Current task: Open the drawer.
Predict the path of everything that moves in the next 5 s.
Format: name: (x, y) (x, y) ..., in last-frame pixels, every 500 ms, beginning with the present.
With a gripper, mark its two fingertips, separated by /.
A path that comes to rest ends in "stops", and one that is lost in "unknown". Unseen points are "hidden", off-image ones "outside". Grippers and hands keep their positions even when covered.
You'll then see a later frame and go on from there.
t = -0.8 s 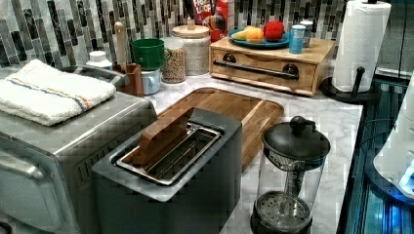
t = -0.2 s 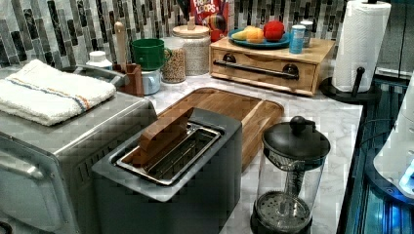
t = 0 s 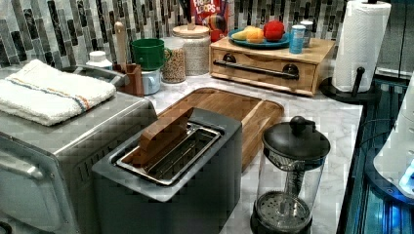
wooden drawer with black handle: (265, 67) (265, 67) (265, 67) (265, 67) (265, 67) (265, 67) (265, 67) (265, 67) (265, 67) (259, 72) (251, 80)
black robot gripper: (190, 23)/(193, 15) (205, 33)/(229, 26) (226, 39)/(244, 32) (234, 45)/(249, 36) (233, 51)/(246, 41) (233, 64)/(246, 52) (241, 81)/(254, 67) (246, 90)/(258, 77) (244, 91)/(257, 80) (229, 99)/(245, 86) (212, 107)/(229, 94)

